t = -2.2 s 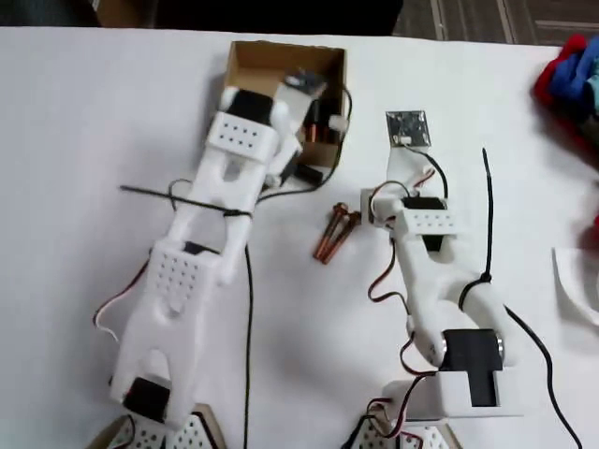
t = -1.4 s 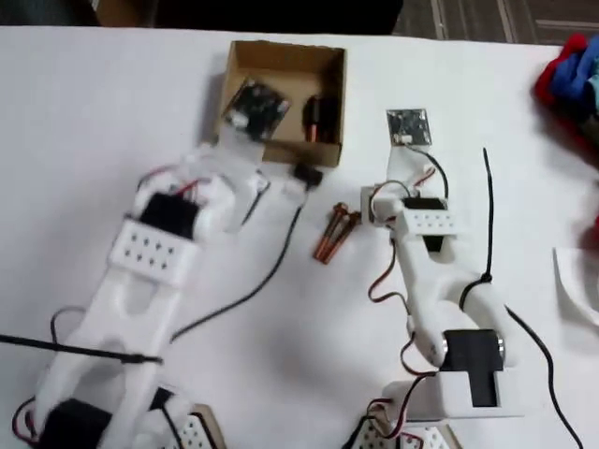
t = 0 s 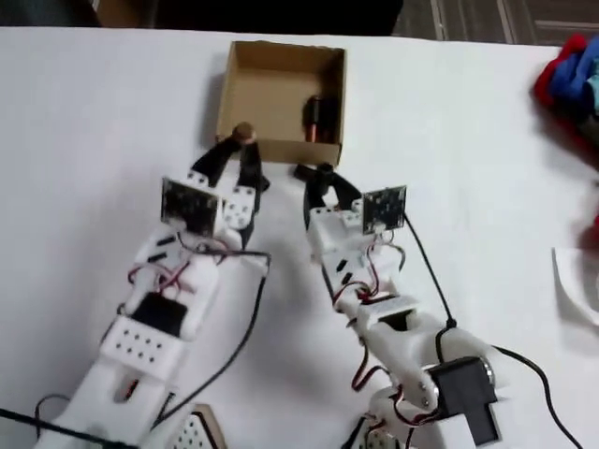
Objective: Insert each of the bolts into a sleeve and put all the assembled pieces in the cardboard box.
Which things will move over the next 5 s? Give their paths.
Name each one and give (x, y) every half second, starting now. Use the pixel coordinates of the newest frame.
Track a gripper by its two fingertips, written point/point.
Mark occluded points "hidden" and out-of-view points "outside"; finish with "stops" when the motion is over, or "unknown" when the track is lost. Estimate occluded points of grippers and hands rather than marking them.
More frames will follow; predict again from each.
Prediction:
copper bolt: (245, 138) (297, 123) (312, 131) (324, 136) (330, 122) (325, 123) (322, 125) (323, 122) (325, 123) (325, 128) (317, 145)
left gripper: (237, 139)/(252, 142) (289, 128)/(304, 130) (305, 137)/(320, 139) (316, 141)/(331, 144) (323, 126)/(338, 130) (318, 128)/(333, 131) (314, 130)/(329, 134) (314, 127)/(329, 130) (318, 128)/(333, 131) (317, 132)/(332, 135) (309, 148)/(324, 152)
right gripper: (314, 178)/(333, 174) (309, 181)/(327, 176) (308, 182)/(326, 177) (308, 182)/(326, 177) (308, 182)/(326, 177) (307, 182)/(325, 177) stops

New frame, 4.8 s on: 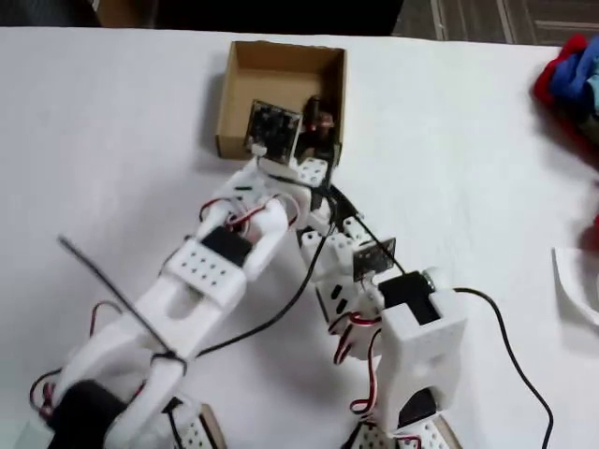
copper bolt: (323, 130) (309, 167) (312, 166) (315, 175) (315, 167) (320, 134) (314, 105) (296, 77) (291, 103) (294, 114) (295, 116)
black sleeve: hidden (312, 180) (312, 179) (315, 181) (314, 174) (318, 139) (313, 103) (295, 69) (290, 95) (293, 107) (294, 109)
left gripper: (315, 134)/(330, 138) (300, 170)/(315, 175) (295, 168)/(315, 178) (261, 162)/(294, 187) (191, 162)/(226, 177) (178, 200)/(213, 213) (164, 211)/(201, 219) stops
right gripper: (303, 183)/(321, 178) (302, 184)/(321, 179) (304, 183)/(323, 179) (306, 183)/(324, 178) (306, 175)/(324, 171) (311, 140)/(329, 135) (305, 105)/(323, 101) (287, 72)/(305, 68) (282, 97)/(300, 93) (285, 108)/(303, 105) (288, 110)/(308, 106)

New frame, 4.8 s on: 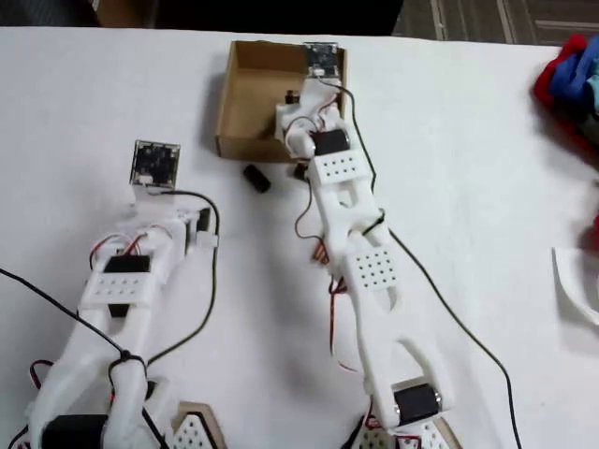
left gripper: (164, 211)/(201, 219) (164, 211)/(201, 219) (155, 212)/(192, 218) (134, 214)/(170, 215) (113, 215)/(148, 212) (105, 216)/(139, 211) (105, 216)/(139, 211) (105, 216)/(139, 211) (105, 216)/(139, 211) (142, 211)/(176, 215) (255, 196)/(288, 215)
right gripper: (285, 110)/(305, 107) (291, 109)/(312, 105) (287, 118)/(309, 114) (271, 144)/(292, 137) (255, 170)/(275, 159) (249, 182)/(269, 170) (251, 188)/(270, 175) (252, 186)/(267, 176) (259, 186)/(274, 176) (353, 181)/(370, 178) (438, 213)/(455, 215)

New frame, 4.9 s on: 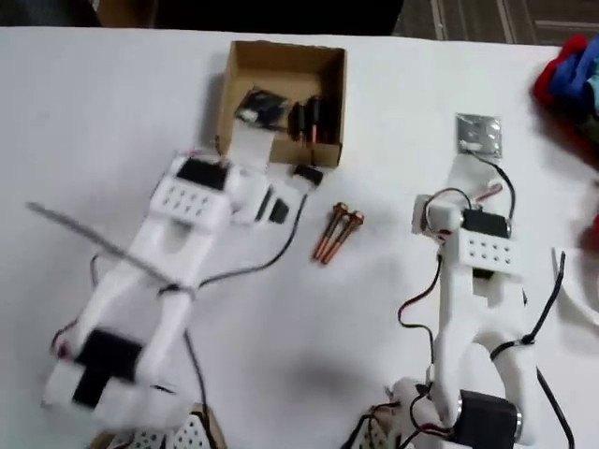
black sleeve: hidden hidden hidden hidden hidden hidden hidden (377, 192) (357, 191) (336, 190) (338, 192)
copper bolt: (330, 231) (330, 231) (330, 231) (330, 231) hidden hidden hidden (273, 136) (286, 126) (306, 118) (337, 130)
left gripper: (247, 195)/(282, 215) (286, 200)/(314, 216) (316, 207)/(340, 220) (321, 206)/(338, 215) (313, 195)/(324, 201) (306, 186)/(317, 191) (289, 161)/(302, 166) (272, 137)/(286, 141) (281, 124)/(295, 128) (299, 119)/(314, 123) (330, 130)/(345, 135)
right gripper: (434, 211)/(451, 213) (452, 217)/(469, 221) (463, 221)/(480, 225) (463, 221)/(480, 225) (463, 221)/(480, 225) (449, 217)/(466, 220) (412, 206)/(430, 208) (375, 196)/(394, 195) (347, 193)/(366, 190) (327, 193)/(346, 188) (328, 194)/(348, 186)

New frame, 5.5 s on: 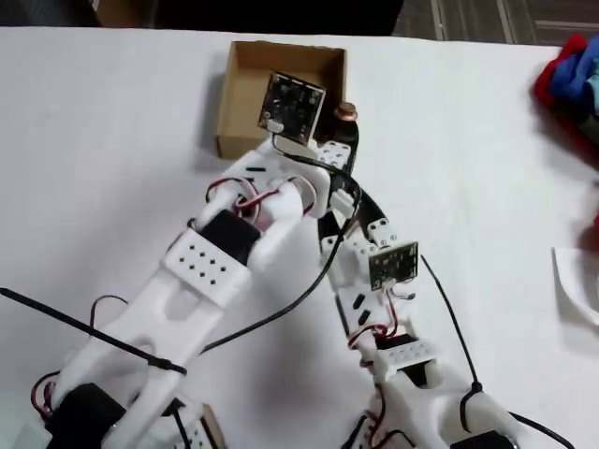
black sleeve: hidden hidden hidden hidden hidden hidden hidden (340, 192) (348, 191) (356, 190) (356, 190)
copper bolt: (343, 123) (337, 131) (336, 140) (340, 141) (347, 130) (357, 128) (338, 136) (224, 181) hidden hidden hidden
left gripper: (338, 121)/(353, 125) (333, 129)/(348, 134) (331, 138)/(346, 143) (336, 137)/(350, 141) (343, 125)/(358, 130) (353, 121)/(368, 125) (335, 129)/(349, 133) (217, 180)/(229, 183) (208, 203)/(220, 205) (198, 227)/(212, 227) (207, 201)/(220, 204)
right gripper: (328, 194)/(348, 186) (327, 194)/(346, 187) (326, 195)/(345, 187) (328, 194)/(347, 187) (328, 194)/(347, 187) (328, 194)/(347, 187) (328, 193)/(348, 187) (330, 191)/(351, 186) (337, 190)/(358, 185) (343, 188)/(366, 183) (343, 188)/(366, 183)

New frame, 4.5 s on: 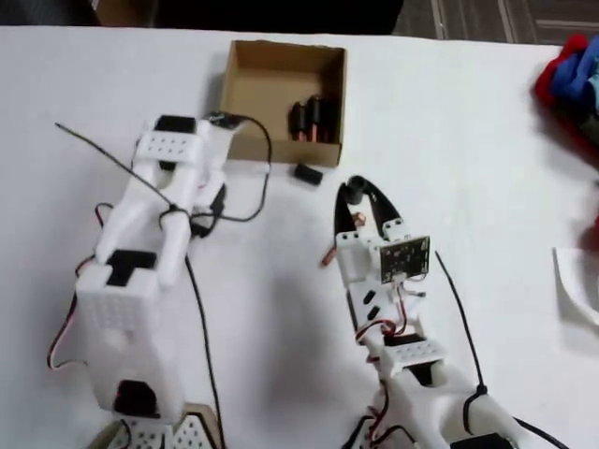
copper bolt: hidden hidden hidden (241, 164) (286, 139) (330, 113) (335, 130) (340, 146) (344, 163) (345, 170) (347, 177)
left gripper: (198, 227)/(212, 227) (207, 201)/(220, 204) (216, 176)/(229, 180) (238, 152)/(251, 158) (281, 134)/(295, 138) (324, 115)/(339, 119) (329, 132)/(344, 136) (334, 149)/(349, 153) (339, 166)/(354, 170) (337, 169)/(357, 179) (336, 174)/(367, 193)

